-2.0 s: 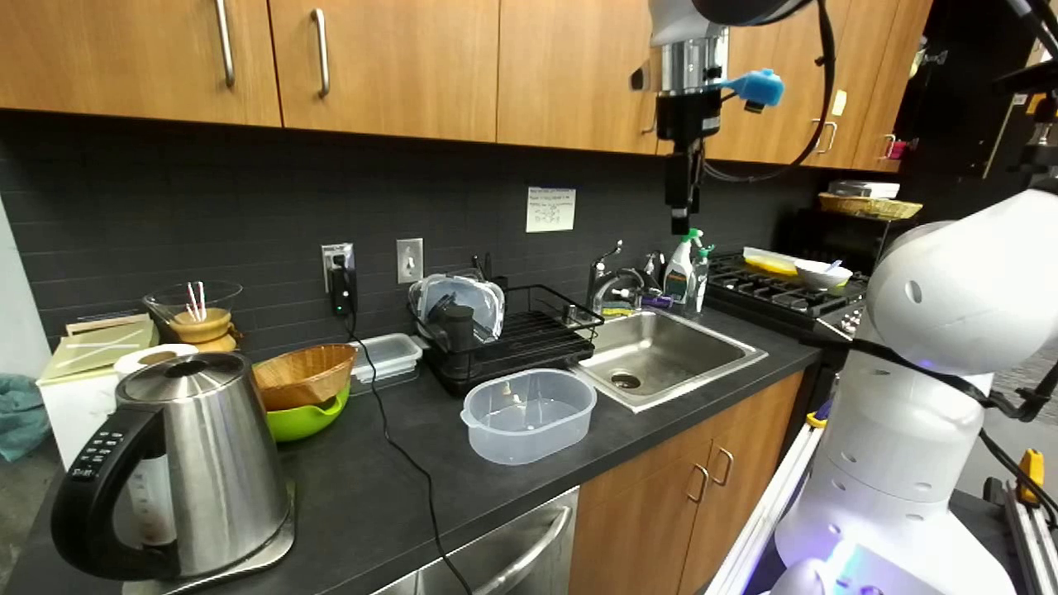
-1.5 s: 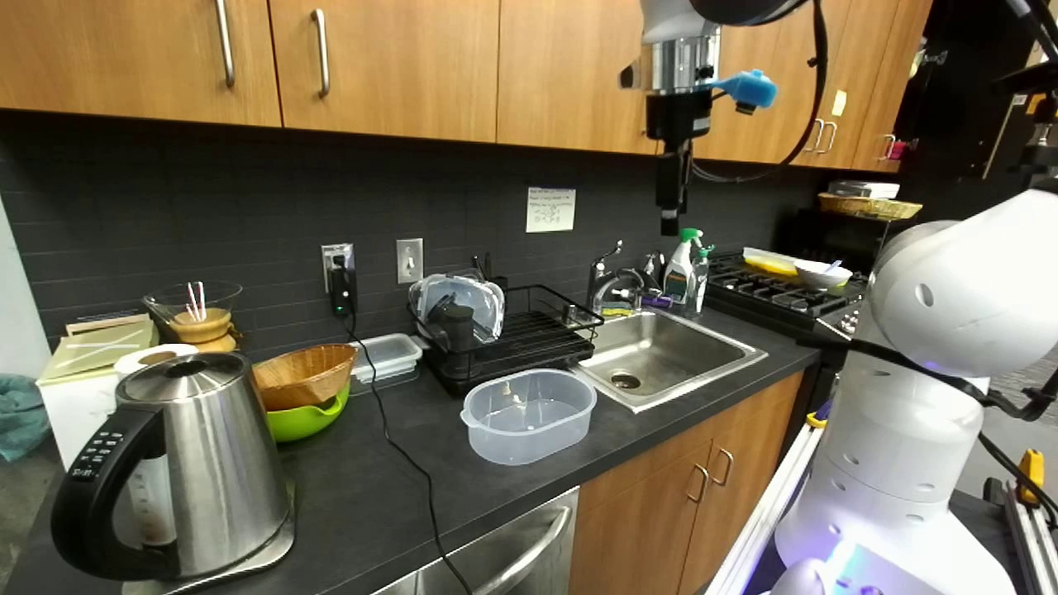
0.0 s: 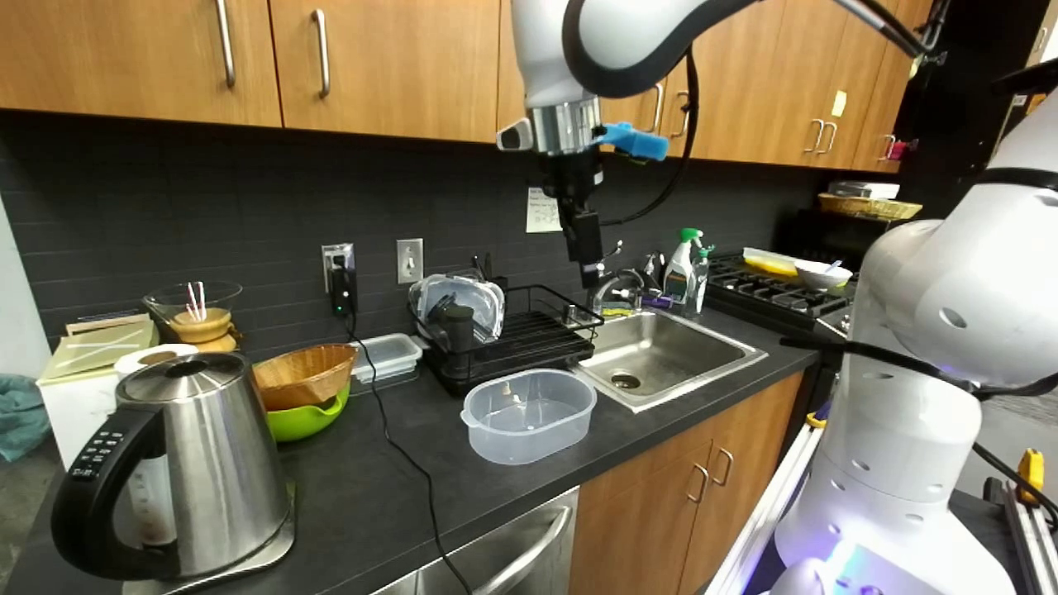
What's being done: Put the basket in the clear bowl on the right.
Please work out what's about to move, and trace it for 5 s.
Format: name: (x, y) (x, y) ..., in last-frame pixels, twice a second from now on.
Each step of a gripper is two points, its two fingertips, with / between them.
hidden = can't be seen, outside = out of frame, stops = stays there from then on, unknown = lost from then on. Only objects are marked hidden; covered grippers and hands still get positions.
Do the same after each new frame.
gripper: (576, 261)/(589, 286) (544, 277)/(564, 298) (499, 284)/(527, 305) (457, 289)/(487, 308) (445, 281)/(471, 300) (449, 275)/(473, 295) (407, 281)/(435, 304) (315, 278)/(352, 308) (325, 300)/(353, 329) (339, 317)/(364, 343) (347, 324)/(370, 349)

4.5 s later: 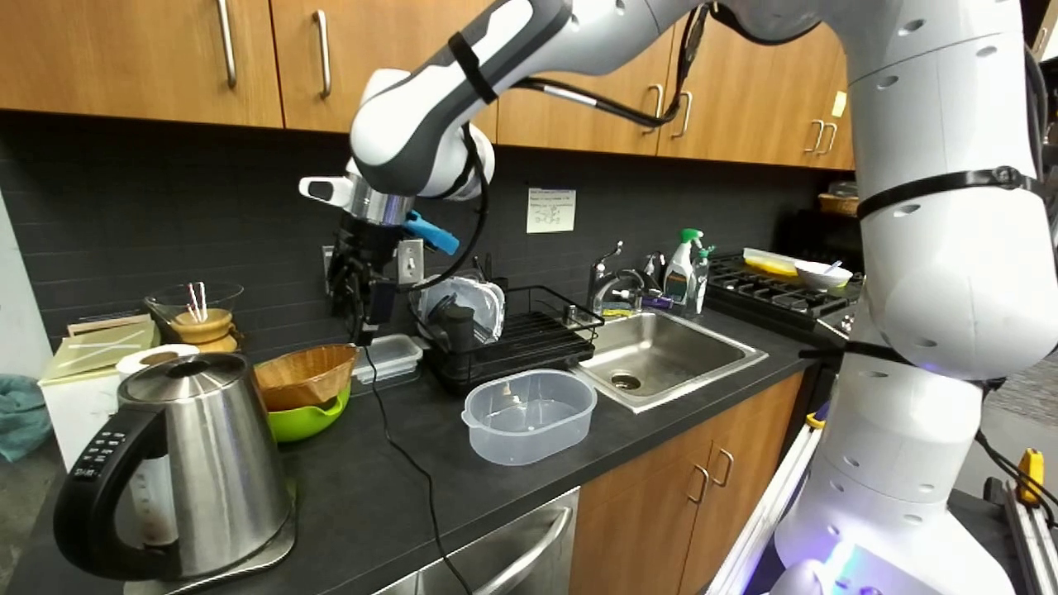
gripper: (338, 316)/(363, 342) (346, 324)/(369, 349) (352, 335)/(374, 357) (330, 345)/(356, 361) (315, 345)/(344, 360) (338, 359)/(363, 372) (340, 363)/(369, 375) (341, 363)/(370, 376) (344, 366)/(374, 378) (350, 376)/(376, 387) (356, 382)/(366, 386)

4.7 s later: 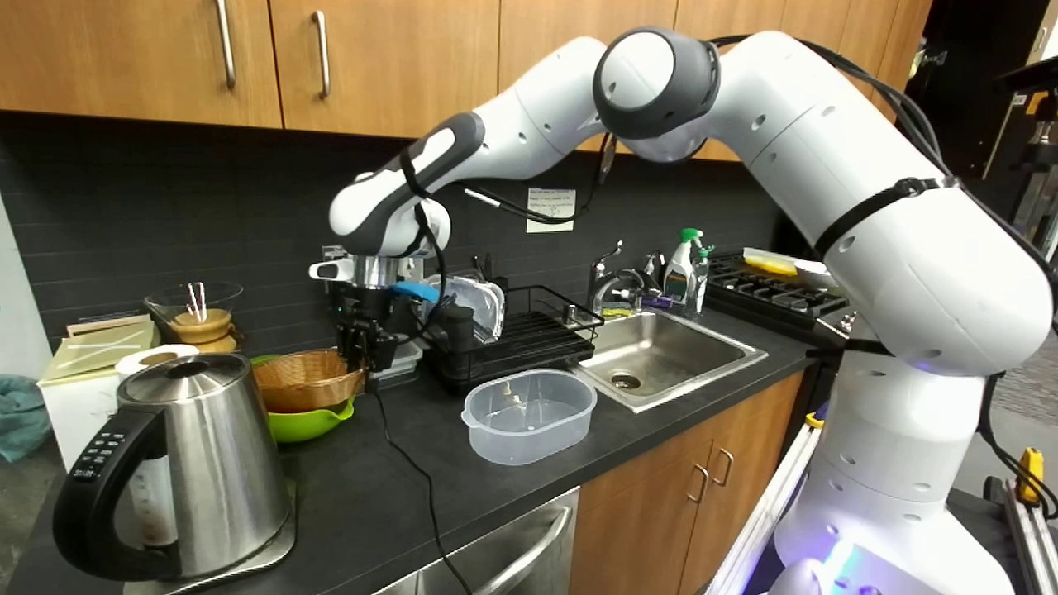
brown wicker basket: (307, 380) (297, 373) (285, 367) (271, 356) (265, 339) (285, 335) (304, 331) (311, 328) (308, 327) (305, 326) (291, 320)
gripper: (355, 382)/(373, 389) (349, 377)/(355, 380) (309, 361)/(312, 363) (293, 354)/(296, 355) (288, 339)/(291, 341) (302, 331)/(305, 334) (323, 336)/(325, 339) (323, 334)/(324, 338) (281, 332)/(280, 337) (276, 335)/(273, 339) (272, 323)/(268, 327)

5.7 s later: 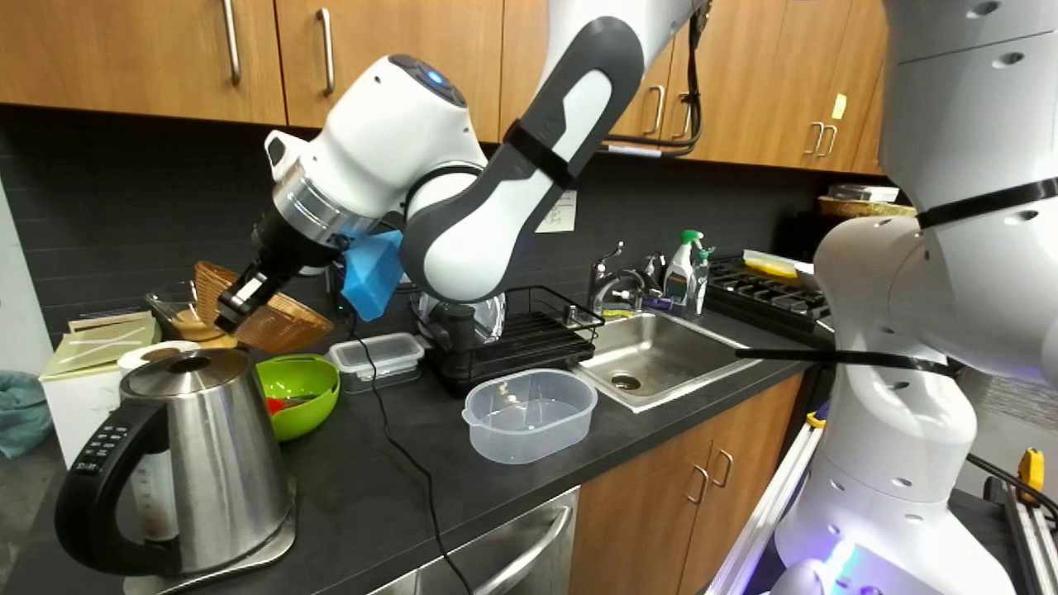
brown wicker basket: (261, 309) (274, 317) (349, 322) (419, 322) (438, 331) (454, 341) (477, 355) (499, 368) (531, 362) (551, 362) (552, 370)
gripper: (231, 320)/(227, 324) (233, 322)/(229, 326) (323, 338)/(320, 342) (395, 337)/(392, 341) (395, 348)/(392, 353) (403, 352)/(399, 356) (421, 366)/(417, 370) (446, 377)/(442, 380) (476, 369)/(472, 373) (499, 366)/(496, 370) (501, 357)/(497, 360)

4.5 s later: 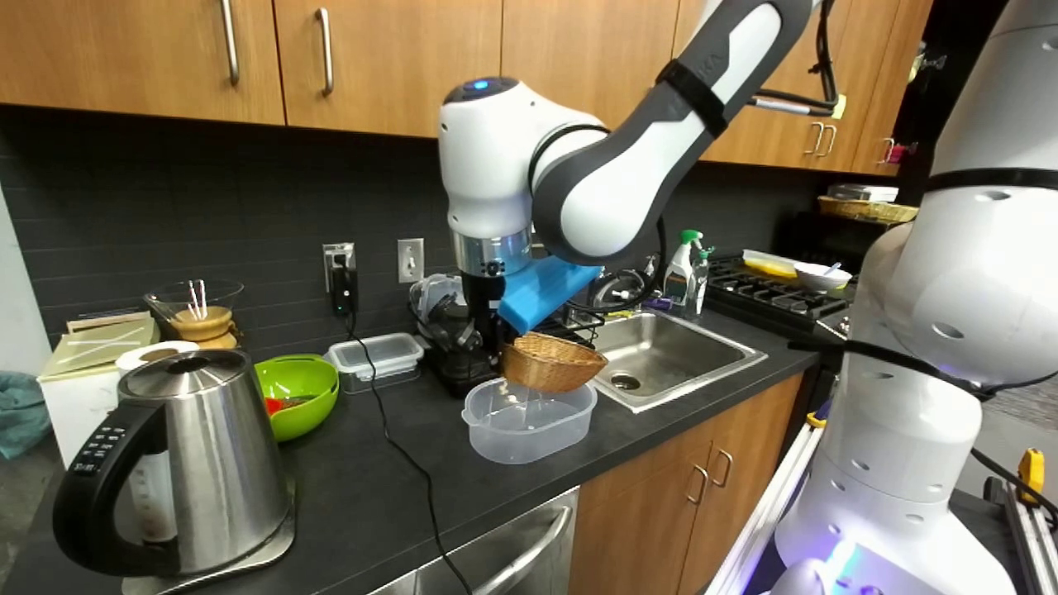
brown wicker basket: (552, 362) (552, 370) (552, 378) (553, 384) (552, 383) (550, 386) (547, 390) (544, 393) (544, 395) (543, 396) (536, 404)
gripper: (501, 366)/(497, 369) (501, 357)/(497, 360) (503, 373)/(499, 376) (509, 386)/(505, 389) (507, 381)/(503, 383) (508, 383)/(504, 386) stops

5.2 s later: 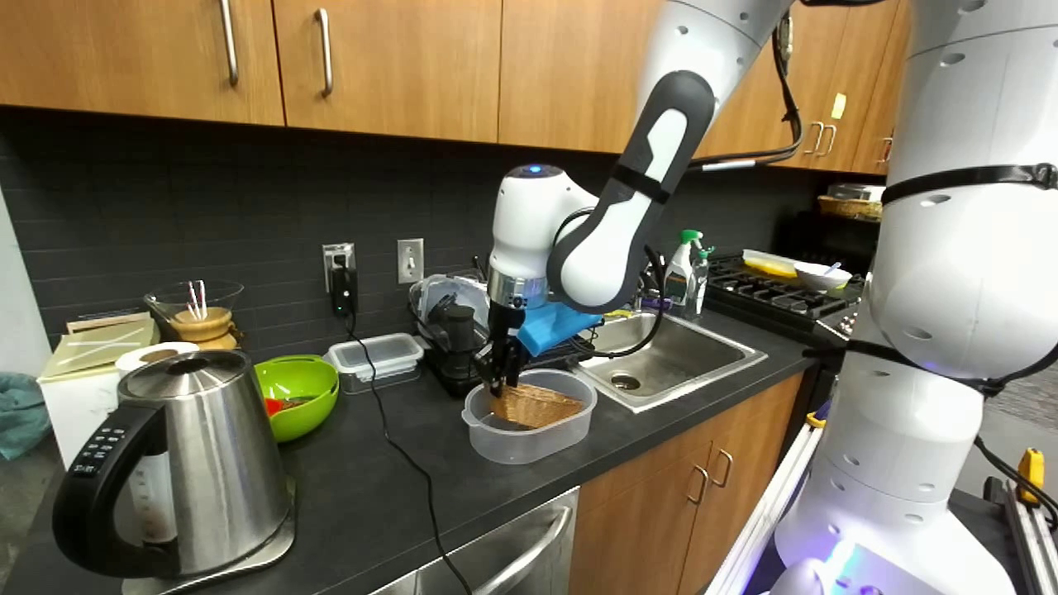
gripper: (509, 386)/(496, 393) (530, 378)/(499, 395) stops

